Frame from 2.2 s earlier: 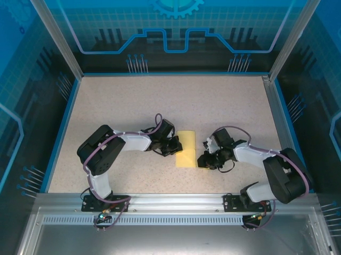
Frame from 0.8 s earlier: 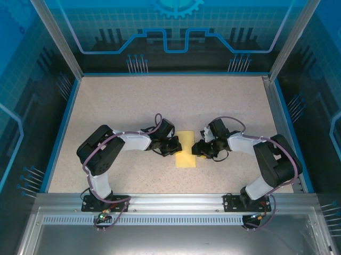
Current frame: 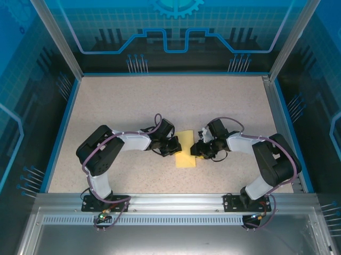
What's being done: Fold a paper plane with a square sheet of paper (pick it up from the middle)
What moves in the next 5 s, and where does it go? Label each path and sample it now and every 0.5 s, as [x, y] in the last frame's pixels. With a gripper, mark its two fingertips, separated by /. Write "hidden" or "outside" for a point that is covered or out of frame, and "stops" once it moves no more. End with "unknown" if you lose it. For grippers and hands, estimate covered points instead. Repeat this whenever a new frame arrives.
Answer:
yellow sheet of paper: [185, 149] [184, 149] [186, 149] [188, 149] [186, 149] [181, 147] [180, 147] [179, 146] [179, 147] [179, 151] [179, 153]
robot's left gripper: [180, 151]/[180, 151] [179, 146]/[182, 145] [162, 140]/[168, 137] [140, 146]/[151, 139] [119, 154]/[133, 143] [137, 153]/[148, 147] [166, 145]/[172, 142] [170, 145]/[176, 142] [171, 144]/[176, 142] [170, 145]/[179, 144] [171, 162]/[182, 169]
robot's right gripper: [190, 154]/[194, 156] [191, 155]/[192, 155] [201, 144]/[201, 144] [206, 144]/[206, 144] [173, 155]/[177, 153] [174, 146]/[182, 146] [184, 144]/[192, 146] [182, 143]/[188, 144] [182, 142]/[184, 143] [186, 150]/[186, 150] [185, 150]/[186, 151]

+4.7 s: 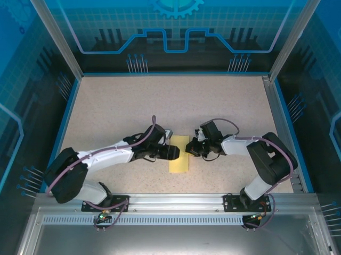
robot's left gripper: [168, 153]/[178, 154] [172, 166]/[183, 176] [176, 165]/[188, 176] [175, 165]/[185, 174] [178, 164]/[180, 167] [179, 164]/[179, 164] [180, 161]/[180, 162] [178, 160]/[178, 160] [177, 155]/[177, 155] stops
robot's right gripper: [185, 151]/[186, 151] [185, 150]/[185, 151] [185, 150]/[185, 150] [185, 150]/[186, 151] [187, 152]/[188, 153] [188, 151]/[193, 153] [185, 141]/[187, 142] [185, 144]/[186, 144] stops

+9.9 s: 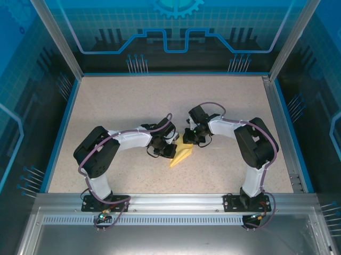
robot's right gripper: [185, 143]/[187, 143] [185, 143]/[187, 143] [185, 143]/[187, 143] [187, 141]/[189, 141] [180, 151]/[181, 152] [178, 153]/[179, 153] [179, 155]/[181, 155] [184, 152]/[186, 152] [187, 151]/[188, 152] [188, 150]/[189, 151] [179, 154]/[181, 155]

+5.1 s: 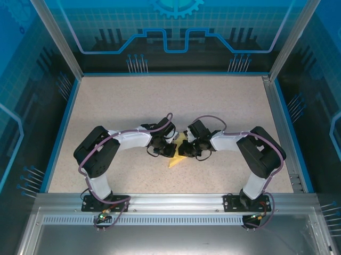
robot's left gripper: [172, 155]/[172, 155] [168, 150]/[173, 151] [175, 158]/[177, 157] [174, 162]/[176, 161] [173, 163]/[175, 163] [171, 165]/[173, 164] [168, 166]/[170, 166] [164, 169]/[166, 169] [171, 157]/[173, 157] [170, 161]/[171, 161] [170, 161]/[171, 161]

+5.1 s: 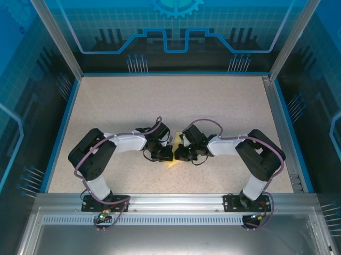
robot's left gripper: [170, 161]/[171, 161] [170, 161]/[171, 161] [170, 161]/[171, 161] [170, 161]/[171, 161] [170, 161]/[171, 161] [170, 161]/[171, 160] [170, 160]/[171, 160] [170, 160]/[171, 160] [170, 159]/[172, 159] [176, 154]/[178, 153] [176, 162]/[178, 162]
robot's right gripper: [175, 158]/[176, 158] [177, 160]/[177, 160] [174, 161]/[175, 161] [175, 159]/[176, 159] [177, 157]/[178, 157] [181, 152]/[182, 153] [186, 149]/[187, 150] [192, 144]/[194, 145] [178, 147]/[179, 147] stops

